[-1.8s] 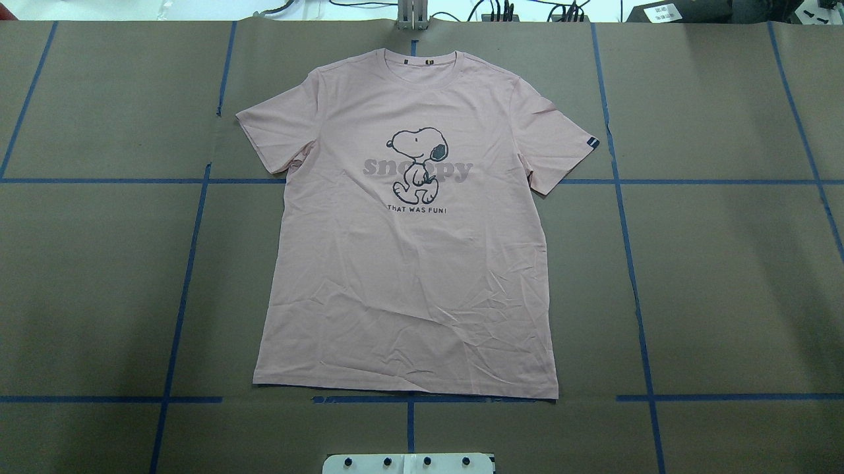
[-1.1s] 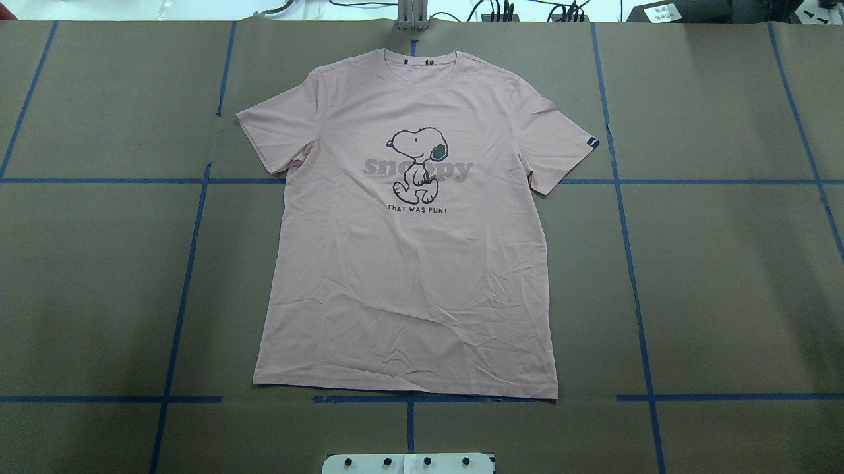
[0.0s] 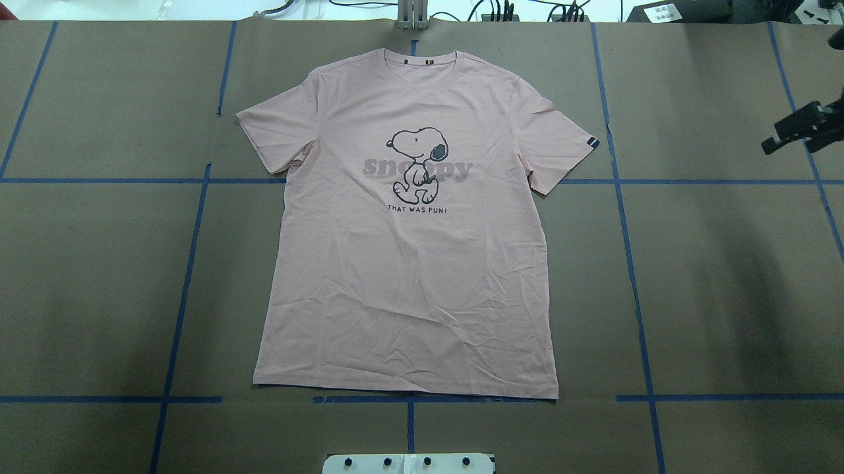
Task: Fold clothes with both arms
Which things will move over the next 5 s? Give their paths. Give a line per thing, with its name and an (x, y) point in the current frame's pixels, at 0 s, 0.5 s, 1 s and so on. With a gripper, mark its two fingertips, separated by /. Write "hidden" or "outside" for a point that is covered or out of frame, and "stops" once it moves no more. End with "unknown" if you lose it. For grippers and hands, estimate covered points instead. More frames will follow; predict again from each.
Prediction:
robot's left gripper: outside outside outside outside outside outside outside outside outside (85, 134)/(128, 134) (196, 107)/(234, 110)
robot's right gripper: (766, 153)/(806, 152) (642, 116)/(683, 118) (582, 120)/(620, 125) (576, 128)/(606, 134) (580, 136)/(604, 140) (585, 139)/(586, 139) (541, 121)/(542, 121) (485, 118)/(488, 119) (441, 110)/(473, 118) (449, 115)/(492, 128) (484, 138)/(528, 151)

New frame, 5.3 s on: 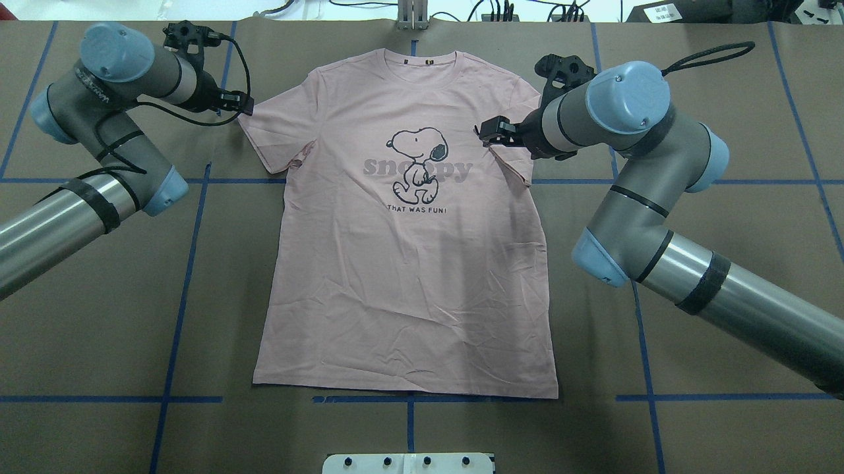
robot's left gripper: (219, 110)/(252, 114) (234, 114)/(254, 117) (273, 107)/(273, 107) (323, 103)/(324, 103) (341, 97)/(342, 97) (338, 120)/(365, 115) (301, 172)/(329, 166) (291, 182)/(321, 173) stops
robot's right gripper: (487, 143)/(531, 155) (487, 144)/(530, 156) (485, 143)/(528, 155) (487, 145)/(530, 156) (487, 145)/(530, 157) (472, 162)/(514, 180) (472, 259)/(514, 285) (491, 349)/(533, 380) (521, 373)/(552, 396) (530, 375)/(559, 397) (535, 379)/(560, 398)

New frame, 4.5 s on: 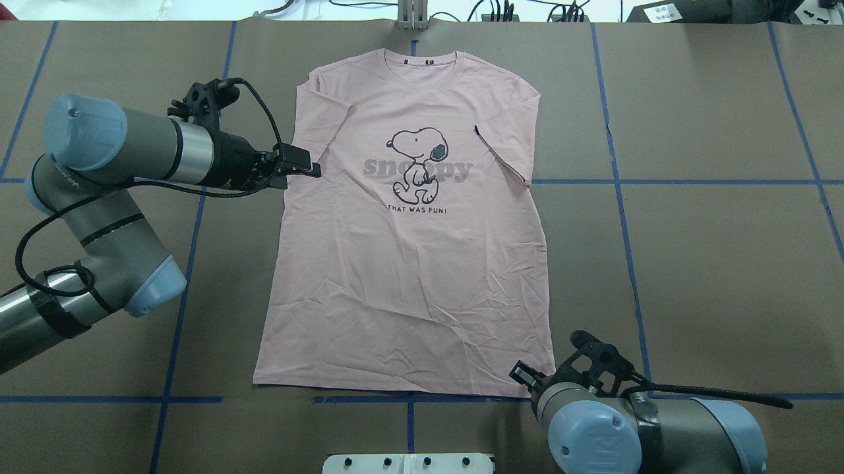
pink Snoopy T-shirt: (411, 228) (411, 228) (411, 228) (411, 228) (411, 228) (411, 228) (411, 228) (411, 228) (411, 228) (411, 239) (410, 254)
robot's left gripper: (289, 183)/(320, 172) (289, 183)/(321, 172) (290, 183)/(321, 172) (290, 182)/(321, 170) (255, 250)/(289, 237) (250, 345)/(288, 331) (250, 368)/(289, 352) (249, 378)/(285, 365) (260, 376)/(274, 371) (269, 386)/(270, 385) (278, 421)/(279, 421)
robot's right gripper: (530, 375)/(559, 397) (535, 379)/(560, 398) (541, 382)/(562, 398) (544, 395)/(545, 395) (539, 389)/(540, 389) (541, 381)/(542, 382) (540, 377)/(541, 378) (540, 377)/(541, 378) (539, 377)/(540, 378) (544, 377)/(545, 378) (566, 385)/(567, 386)

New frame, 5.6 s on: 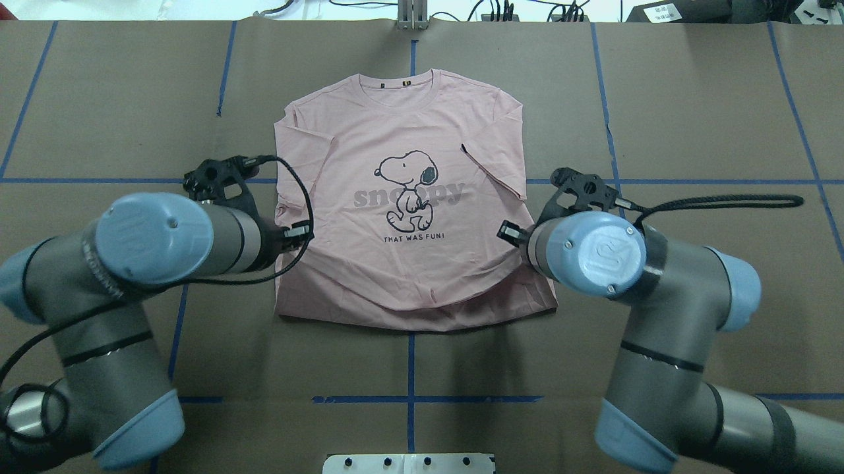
pink Snoopy T-shirt: (406, 204) (404, 174) (401, 164) (397, 161) (397, 159) (397, 159) (397, 159) (397, 160) (400, 161) (402, 162) (424, 185)
robot's left gripper: (293, 252)/(294, 251) (280, 145)/(281, 144) (277, 121)/(277, 121) (272, 118)/(273, 118) (274, 116)/(276, 116) (278, 115)/(291, 111) (268, 118)/(281, 114) stops
robot's right gripper: (528, 247)/(529, 247) (520, 144)/(521, 145) (517, 110)/(517, 110) (516, 95)/(517, 95) (509, 93)/(517, 97) (492, 107)/(531, 124) (506, 188)/(545, 211) (515, 210)/(540, 225) (530, 220)/(534, 223) (542, 227)/(542, 227) (559, 256)/(559, 256)

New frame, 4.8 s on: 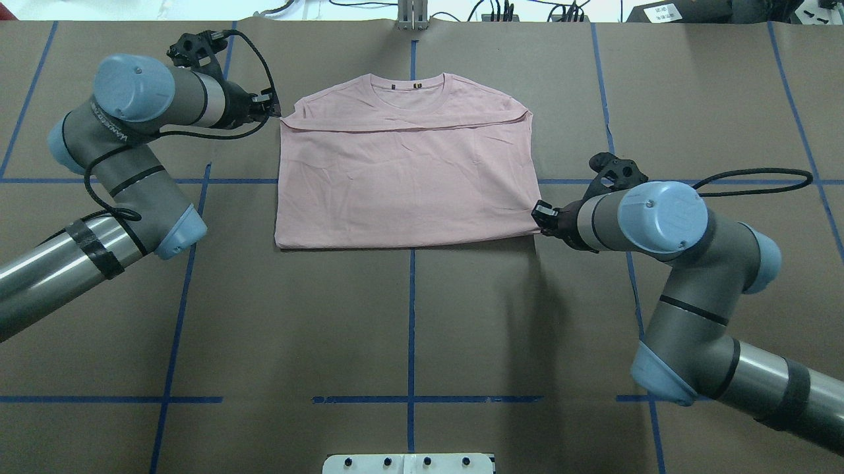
pink Snoopy T-shirt: (406, 165) (447, 216) (488, 292) (491, 308) (494, 323) stops
robot's left gripper: (266, 118)/(279, 113) (267, 119)/(280, 114) (274, 114)/(287, 109) (287, 123)/(301, 117) (296, 153)/(311, 144) (313, 249)/(336, 236) (323, 295)/(346, 283) (324, 312)/(348, 300) (324, 314)/(347, 303) (323, 315)/(344, 304) (332, 310)/(333, 310)
robot's right gripper: (553, 241)/(553, 241) (568, 293)/(569, 293) (592, 438)/(592, 438) outside (563, 381)/(614, 413) (615, 208)/(656, 241) (614, 166)/(653, 196) stops

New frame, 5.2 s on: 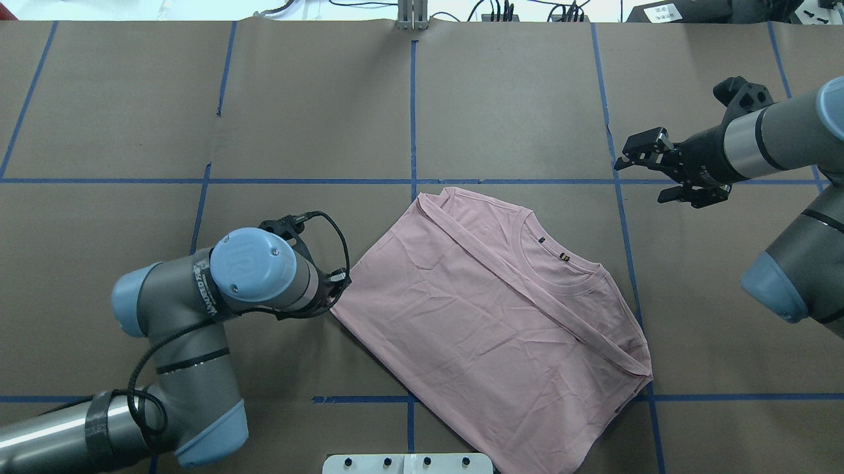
pink Snoopy T-shirt: (493, 328) (446, 296) (409, 241) (400, 229) stops
robot's left gripper: (328, 301)/(328, 300) (307, 203)/(307, 203) (326, 115)/(326, 115) (310, 103)/(326, 96) (303, 127)/(318, 118) (302, 130)/(317, 122) stops
robot's right gripper: (617, 167)/(657, 197) (617, 167)/(657, 197) (618, 167)/(657, 198) (573, 195)/(613, 225) (485, 271)/(520, 302) (448, 321)/(484, 350) (447, 327)/(480, 353) (451, 331)/(478, 352) (453, 331)/(479, 351) (461, 333)/(471, 341) (464, 336)/(464, 336)

